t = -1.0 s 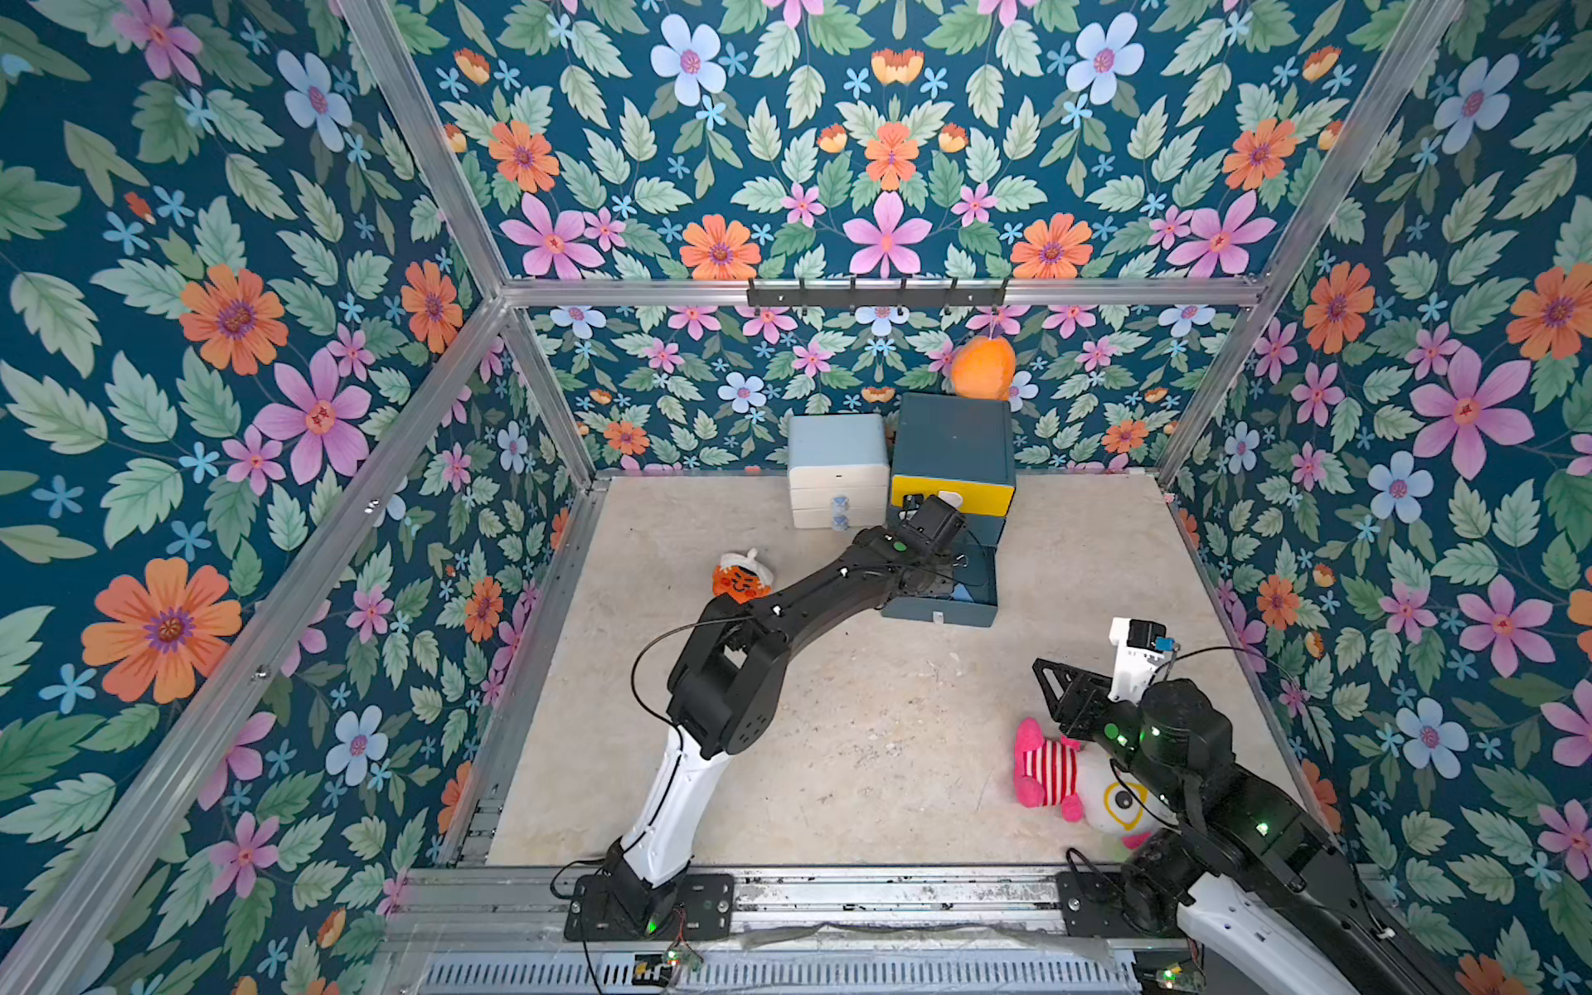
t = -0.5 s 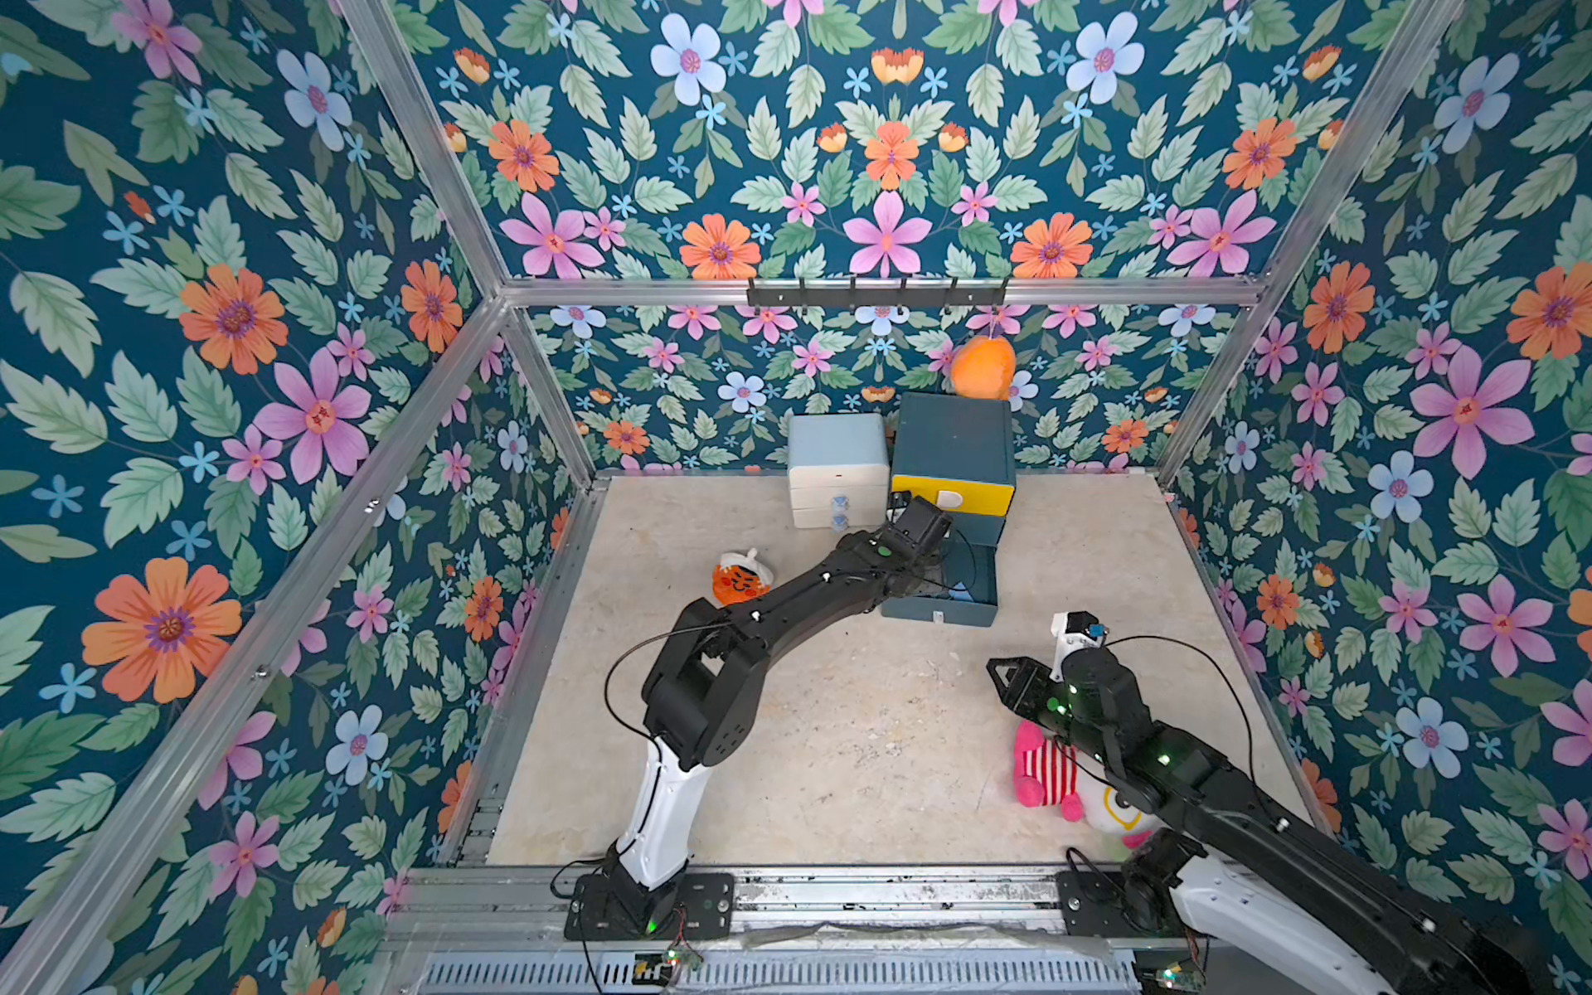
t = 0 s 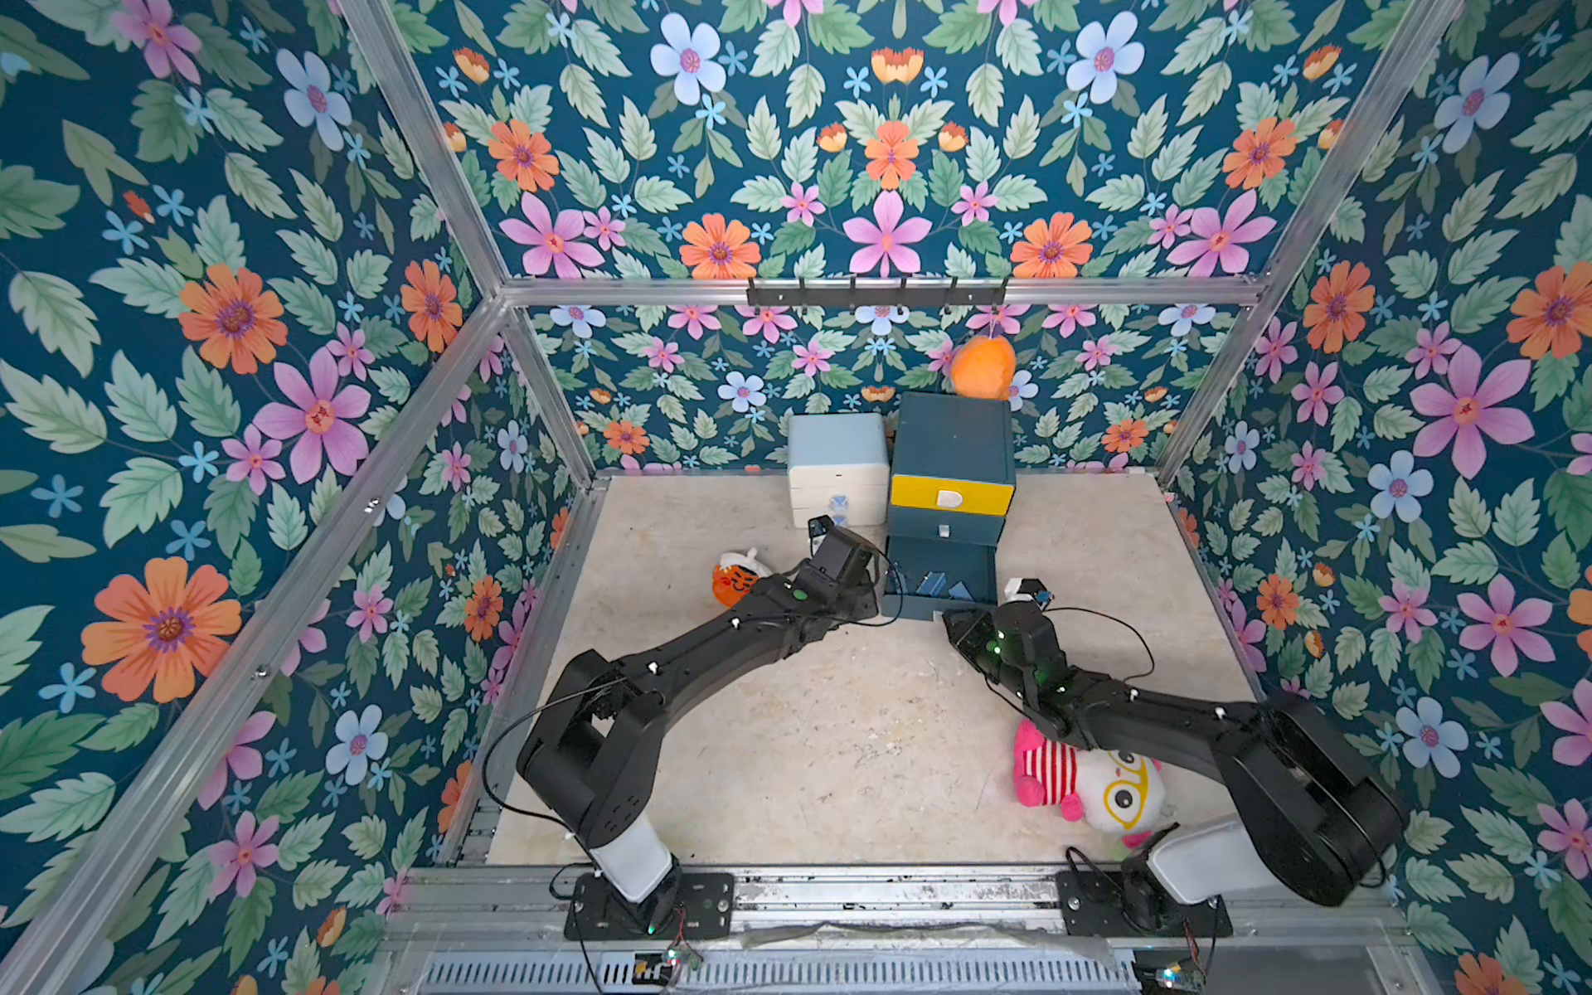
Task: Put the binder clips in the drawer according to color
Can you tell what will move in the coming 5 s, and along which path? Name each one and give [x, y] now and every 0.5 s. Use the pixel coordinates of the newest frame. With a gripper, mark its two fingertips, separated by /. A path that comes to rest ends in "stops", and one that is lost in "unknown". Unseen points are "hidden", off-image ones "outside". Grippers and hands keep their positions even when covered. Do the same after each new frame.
dark teal drawer: [940, 582] [940, 580] [940, 580] [940, 580] [940, 580] [940, 580] [940, 577] [940, 550] [943, 529] stops
robot's left gripper: [840, 596]/[866, 590] [871, 561]/[892, 556] [882, 568]/[893, 565] [888, 562]/[889, 561] [924, 560]/[926, 559] [888, 548]/[906, 541] [824, 618]/[845, 610] [776, 674]/[798, 664] [716, 686]/[757, 662] [676, 679]/[733, 648] [630, 640]/[695, 611]
robot's right gripper: [948, 614]/[957, 624] [947, 606]/[955, 616] [952, 611]/[961, 620] [954, 612]/[962, 622] [960, 614]/[968, 623] [951, 623]/[959, 633] [944, 608]/[950, 617] [946, 579]/[948, 584] [950, 554]/[951, 560] [963, 557]/[966, 571] [1043, 533]/[1080, 571]

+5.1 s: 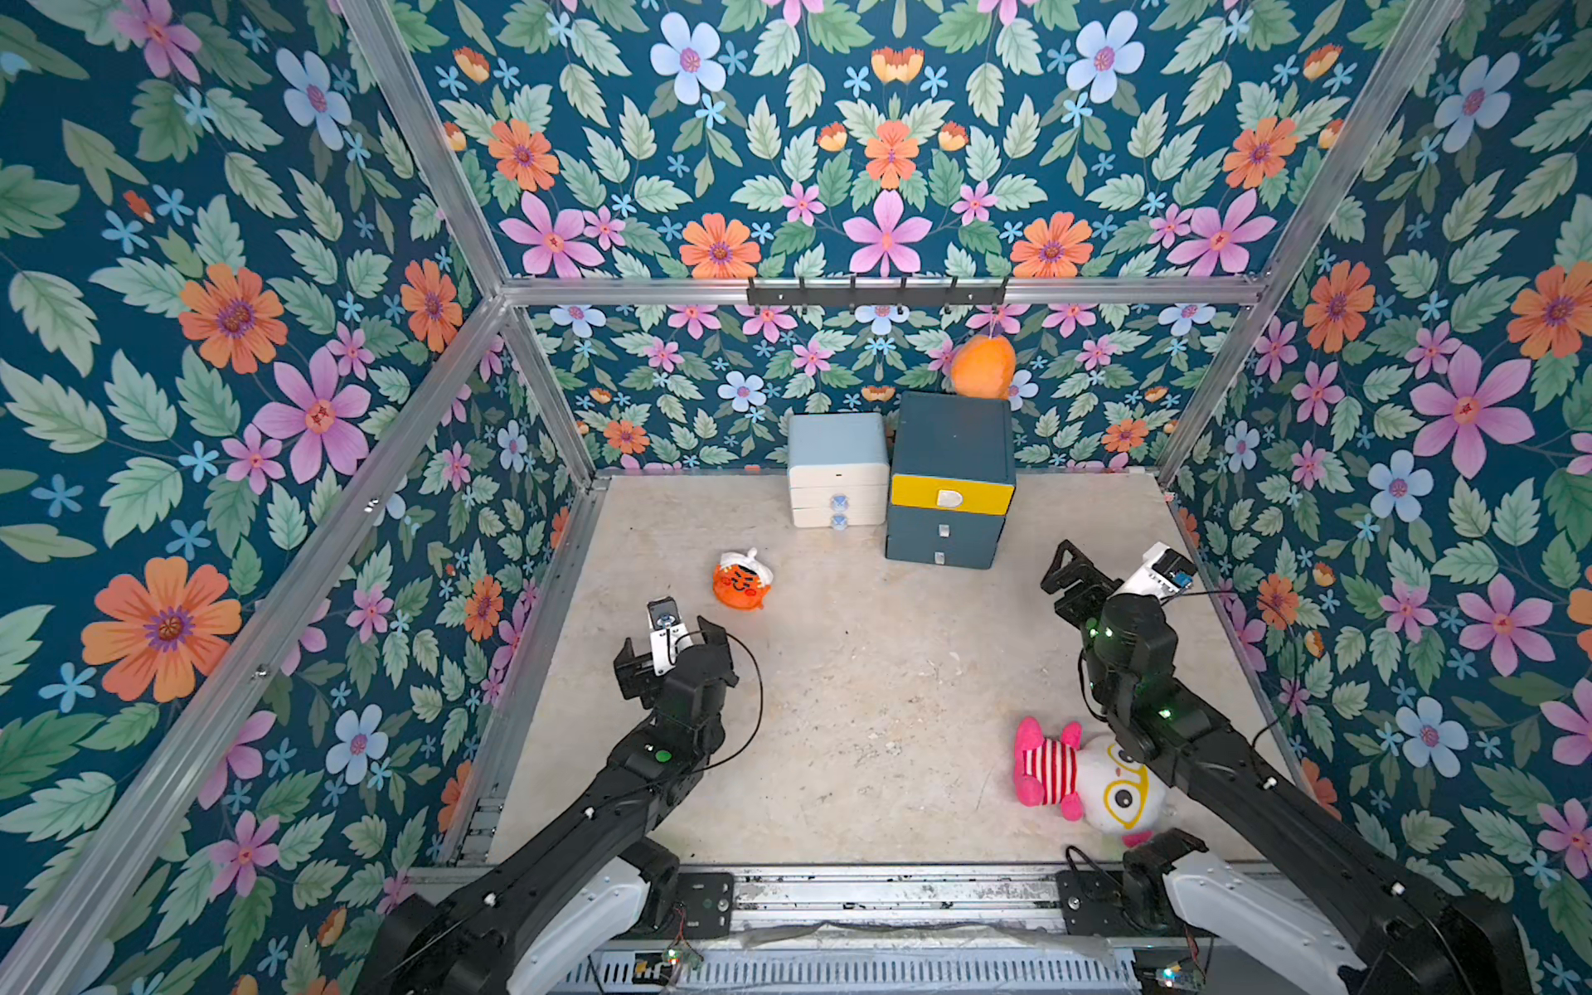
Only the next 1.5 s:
robot's left gripper: [630, 641]/[696, 621] [622, 618]/[683, 604] stops
robot's right gripper: [1067, 546]/[1114, 582] [1095, 610]/[1159, 636] [1097, 617]/[1158, 639] [1103, 601]/[1163, 624]

